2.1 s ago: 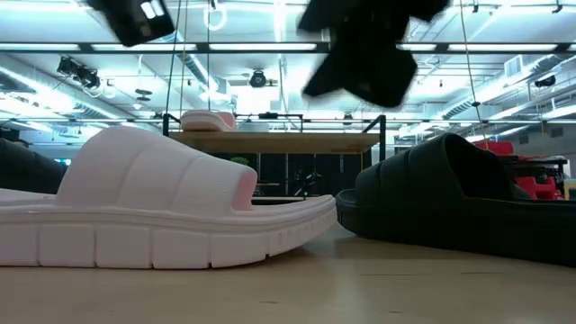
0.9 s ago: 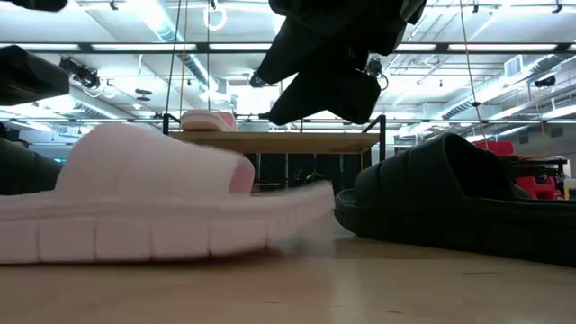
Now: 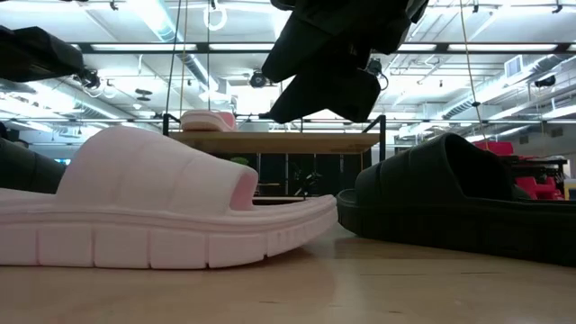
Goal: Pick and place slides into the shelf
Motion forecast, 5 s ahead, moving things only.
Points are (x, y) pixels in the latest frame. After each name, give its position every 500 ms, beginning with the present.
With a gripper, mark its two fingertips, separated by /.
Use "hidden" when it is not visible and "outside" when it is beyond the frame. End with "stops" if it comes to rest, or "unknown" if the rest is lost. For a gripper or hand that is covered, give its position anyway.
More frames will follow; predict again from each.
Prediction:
pink slide sandal: (144, 212) (144, 212) (143, 206) (165, 171) (208, 115) (254, 57) (261, 72) (257, 106) (256, 120) stops
robot's left gripper: outside outside outside (22, 202)/(18, 203) outside outside (253, 65)/(256, 65) (264, 103)/(266, 103) (265, 113)/(272, 114) (270, 104)/(283, 103) (263, 20)/(267, 16)
robot's right gripper: (271, 74)/(276, 115) (271, 74)/(276, 116) (273, 76)/(277, 117) (295, 56)/(293, 110) outside outside outside outside outside outside/(551, 30) (404, 123)/(401, 119)

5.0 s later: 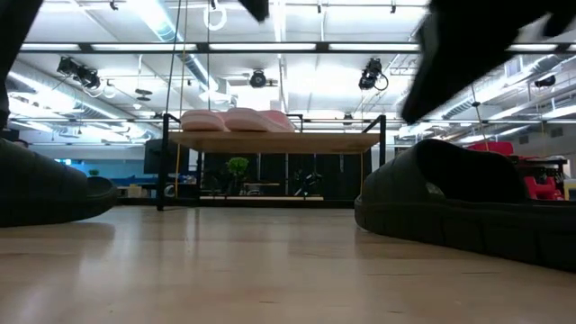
robot's left gripper: (263, 20)/(267, 16) outside outside outside outside outside outside outside (239, 6)/(240, 5) (246, 8)/(246, 7) (246, 7)/(246, 7)
robot's right gripper: (404, 123)/(401, 119) (322, 75)/(322, 75) (294, 125)/(294, 125) (296, 133)/(296, 133) (277, 131)/(277, 131) (289, 141)/(290, 141) (304, 72)/(304, 72) (423, 29)/(423, 29) (463, 100)/(462, 100) (455, 104)/(455, 105) (460, 126)/(464, 122)

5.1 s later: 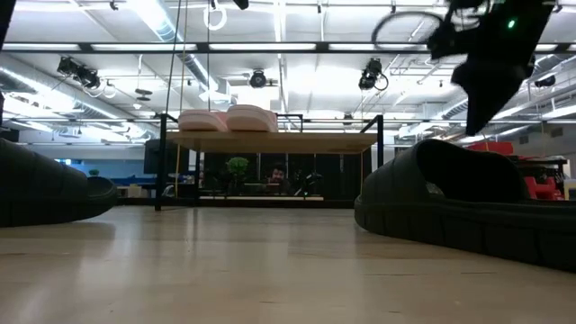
black slide sandal: (493, 183) (493, 183) (496, 182) (499, 181) (503, 180) (461, 149) (407, 110) (353, 71) (343, 100) (346, 116) (347, 117)
robot's right gripper: (467, 135)/(472, 128) (469, 169)/(476, 156) (502, 184)/(508, 169) (501, 179)/(502, 174) (493, 173)/(493, 172) (463, 110)/(463, 110) (384, 17)/(384, 17) (358, 59)/(358, 59) (350, 89)/(350, 89) (353, 104)/(353, 104) (354, 111)/(354, 111)

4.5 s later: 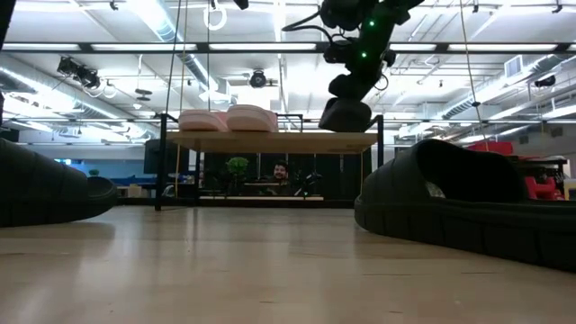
robot's left gripper: (246, 7)/(246, 7) (246, 7)/(246, 6) (246, 7)/(246, 6) (242, 1)/(242, 1) outside outside outside outside outside outside outside
robot's right gripper: (353, 104)/(353, 104) (354, 111)/(354, 111) (352, 115)/(354, 113) (354, 118)/(358, 114) (356, 106)/(360, 103) (415, 81)/(417, 82) outside outside outside outside outside

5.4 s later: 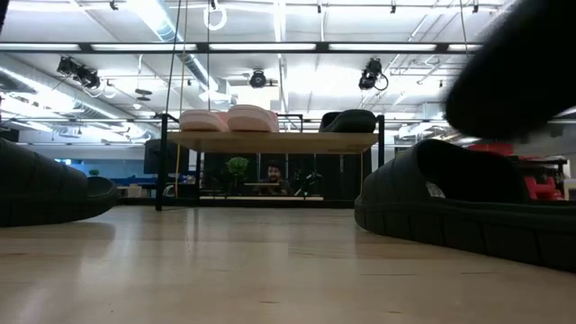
pink slide sandal: (252, 119) (252, 119) (252, 119) (252, 119) (252, 119) (255, 119) (261, 118) stops
black slide sandal: (347, 121) (347, 121) (347, 121) (347, 121) (347, 121) (350, 121) (358, 121) (363, 121) stops
black slide sandal: (526, 70) (425, 62) (325, 53) (304, 66) (297, 107) (304, 118) (310, 120) stops
wooden shelf with black frame: (272, 151) (272, 151) (272, 151) (272, 151) (272, 151) (275, 151) (281, 151) stops
robot's right gripper: (550, 38)/(549, 38) outside (311, 46)/(311, 45) (306, 62)/(306, 62) (298, 98)/(298, 98) (307, 108)/(308, 108) (311, 122)/(312, 120) (308, 112)/(311, 108) (320, 65)/(324, 63) outside (567, 68)/(536, 78)

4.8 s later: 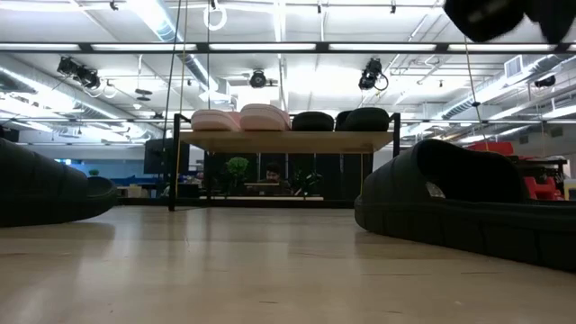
dark green slide sandal: (32, 189) (32, 189) (32, 189) (32, 190) (33, 190) (42, 178) (128, 128) (245, 141) (266, 171) (296, 188) (302, 195)
robot's left gripper: outside outside outside outside (20, 155)/(2, 166) (35, 169)/(29, 174) (183, 87)/(183, 87) (276, 134)/(277, 135) (291, 167)/(296, 170) (316, 131)/(327, 132) (250, 113)/(250, 112)
robot's right gripper: outside/(552, 34) (562, 63)/(533, 74) (562, 62)/(533, 74) (561, 62)/(533, 74) (550, 63)/(524, 74) (550, 62)/(524, 74) (525, 61)/(503, 70) stops

